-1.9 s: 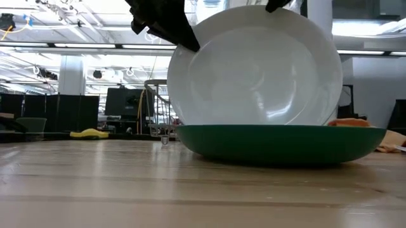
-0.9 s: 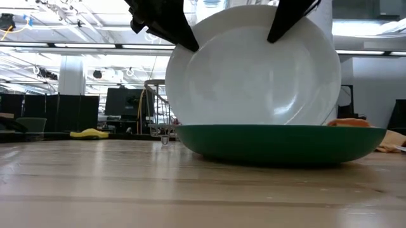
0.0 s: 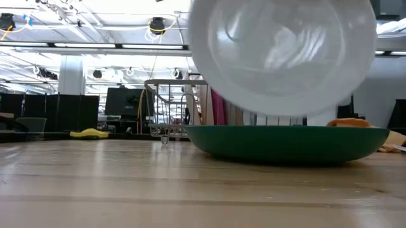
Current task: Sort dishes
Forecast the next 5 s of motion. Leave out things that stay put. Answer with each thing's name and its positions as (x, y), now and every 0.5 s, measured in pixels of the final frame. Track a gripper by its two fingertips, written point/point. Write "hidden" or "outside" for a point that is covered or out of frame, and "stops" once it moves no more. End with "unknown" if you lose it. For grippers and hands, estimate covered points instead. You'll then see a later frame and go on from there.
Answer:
white plate: (282, 30) (289, 1) (293, 0) hidden hidden hidden hidden hidden hidden hidden hidden
left gripper: (160, 1)/(152, 0) (146, 4)/(141, 11) (153, 13)/(147, 18) (154, 16)/(148, 21) (155, 19)/(150, 24) (156, 22)/(151, 26) (156, 23)/(151, 27) (157, 24)/(152, 28) (157, 25)/(153, 28) (158, 25)/(154, 29) (160, 29)/(156, 33)

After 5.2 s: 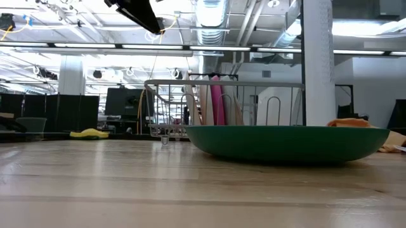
white plate: hidden hidden hidden (190, 49) (192, 76) (196, 90) (194, 85) (193, 90) (193, 98) (189, 99) (189, 101)
left gripper: (160, 31)/(157, 35) (158, 26)/(154, 30) (139, 47)/(135, 51) (119, 69)/(116, 71) (112, 84)/(109, 86) (127, 90)/(124, 92) (131, 91)/(128, 94) stops
right gripper: outside outside outside (187, 21)/(197, 23) (184, 48)/(195, 49) (187, 60)/(198, 60) (185, 55)/(196, 56) (185, 60)/(197, 60) (186, 68)/(199, 67) (181, 53)/(193, 60) (190, 19)/(200, 32)

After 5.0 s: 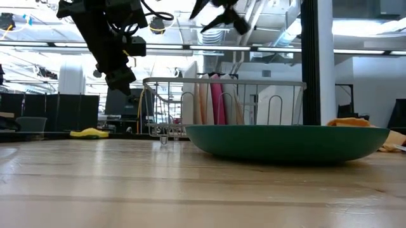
green plate: (287, 144) (287, 144) (287, 144) (287, 144) (287, 144) (287, 144) (287, 144) (287, 144) (287, 144) (287, 142) (286, 134)
left gripper: (131, 93)/(128, 96) (131, 93)/(128, 96) (160, 61)/(157, 63) (181, 21)/(178, 29) (171, 13)/(167, 22) (155, 19)/(149, 28) (144, 31)/(137, 41) (159, 64)/(149, 77) (168, 87)/(156, 102) (168, 92)/(156, 105) (170, 93)/(157, 105)
right gripper: (190, 19)/(200, 32) outside (321, 22)/(325, 21) (362, 45)/(367, 47) (370, 51)/(376, 54) (371, 58)/(377, 61) (369, 69)/(375, 73) (350, 100)/(356, 102) (333, 120)/(340, 121) (324, 127)/(331, 128) (319, 137)/(327, 139)

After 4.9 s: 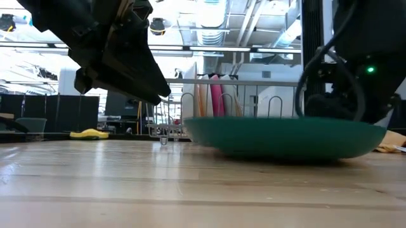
green plate: (285, 138) (289, 118) (283, 133) (303, 131) (317, 114) hidden hidden (265, 0) hidden hidden hidden
left gripper: (170, 92)/(157, 104) (169, 93)/(157, 105) (169, 93)/(157, 104) (179, 58)/(168, 71) (191, 9)/(181, 26) outside outside (151, 5)/(142, 10) (148, 10)/(139, 13) (138, 4)/(129, 8) (147, 3)/(141, 5)
right gripper: (319, 137)/(327, 138) (317, 137)/(325, 141) (318, 134)/(326, 136) (320, 100)/(328, 100) (326, 65)/(334, 64) outside outside outside outside outside outside

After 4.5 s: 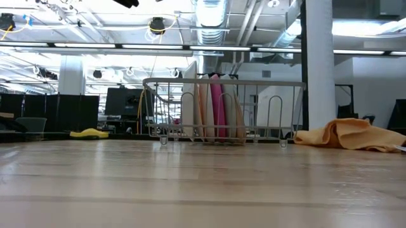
green plate: hidden hidden (244, 0) (238, 0) (227, 0) (204, 0) hidden hidden hidden hidden hidden
left gripper: (138, 4)/(129, 8) (147, 3)/(141, 5) (156, 1)/(152, 2) (177, 0)/(173, 0) outside outside outside outside outside outside outside

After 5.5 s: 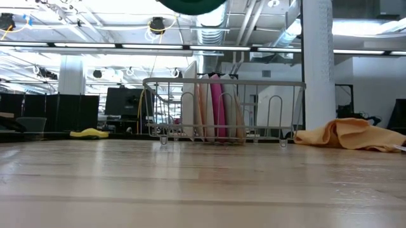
green plate: (191, 0) (197, 0) (199, 0) (207, 0) (216, 0) (216, 0) (219, 0) hidden hidden (185, 0) (193, 0)
left gripper: outside outside outside outside outside outside outside outside outside (119, 14)/(111, 16) (131, 42)/(124, 44)

